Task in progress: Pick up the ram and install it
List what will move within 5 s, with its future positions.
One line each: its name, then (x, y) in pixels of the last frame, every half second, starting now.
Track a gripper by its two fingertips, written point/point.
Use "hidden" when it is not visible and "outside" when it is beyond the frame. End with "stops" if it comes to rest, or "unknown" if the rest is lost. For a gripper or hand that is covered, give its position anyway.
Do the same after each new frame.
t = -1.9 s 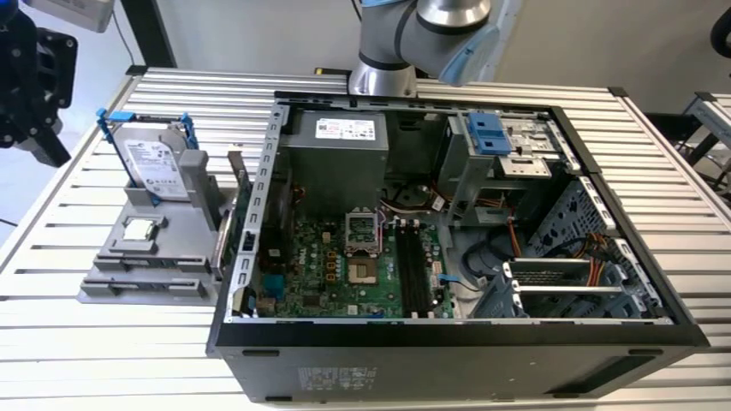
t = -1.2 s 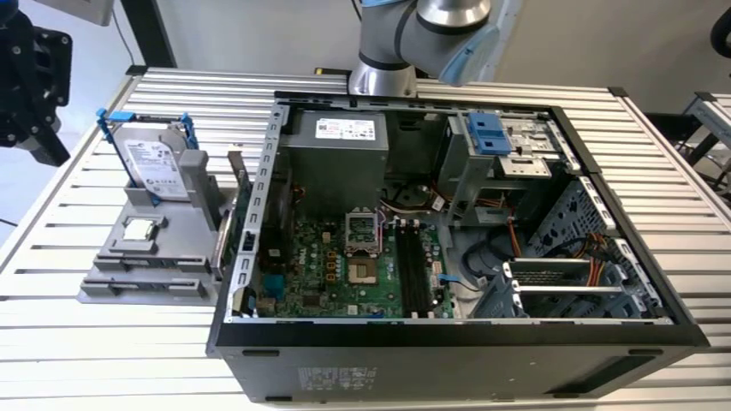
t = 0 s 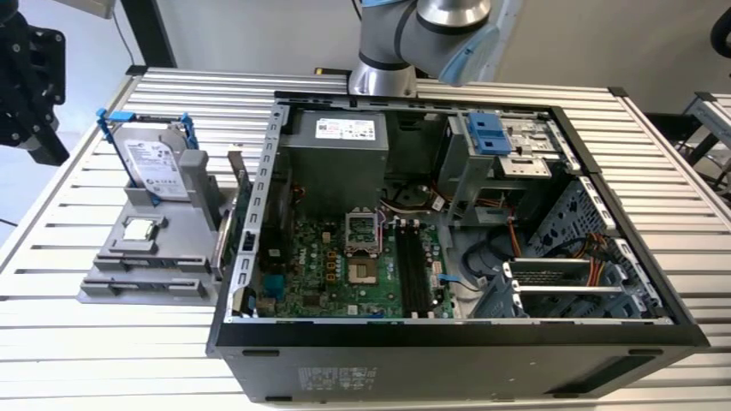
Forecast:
gripper: (54, 159)/(54, 159) (54, 159)/(54, 159) (56, 162)/(56, 162) (59, 166)/(59, 166) (62, 169)/(62, 169) (68, 172)/(68, 172) (69, 171)/(69, 171) (69, 171)/(69, 171) (84, 130)/(34, 197) stops

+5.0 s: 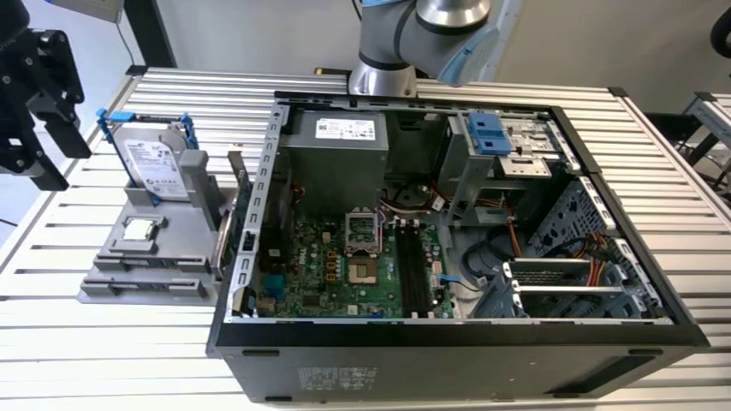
gripper: (84, 130)/(34, 197) (84, 130)/(34, 196) (85, 130)/(35, 196) (92, 126)/(46, 194) (94, 129)/(49, 197) (97, 134)/(54, 202) (99, 136)/(55, 203) (100, 137)/(57, 205) (104, 142)/(63, 209) (108, 146)/(68, 213) (108, 147)/(68, 214)

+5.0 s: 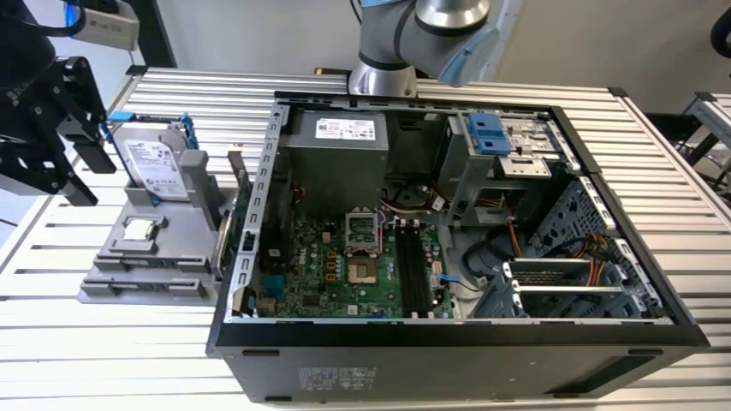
gripper: (108, 147)/(68, 214) (109, 147)/(69, 214) (111, 150)/(72, 217) (115, 155)/(77, 222) (115, 153)/(80, 220) (113, 150)/(80, 218) (108, 150)/(75, 217) (104, 152)/(71, 219) (105, 156)/(72, 224) (108, 165)/(76, 232) (111, 173)/(79, 240)

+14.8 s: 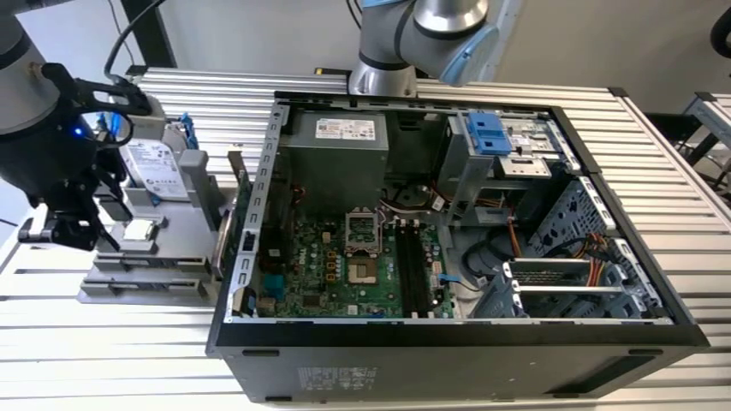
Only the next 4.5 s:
gripper: (124, 197)/(96, 262) (125, 202)/(98, 267) (127, 209)/(99, 274) (130, 215)/(101, 280) (133, 219)/(104, 284) (136, 224)/(107, 288) (138, 229)/(110, 293) (141, 235)/(113, 299) (143, 240)/(115, 304) (145, 245)/(117, 308)

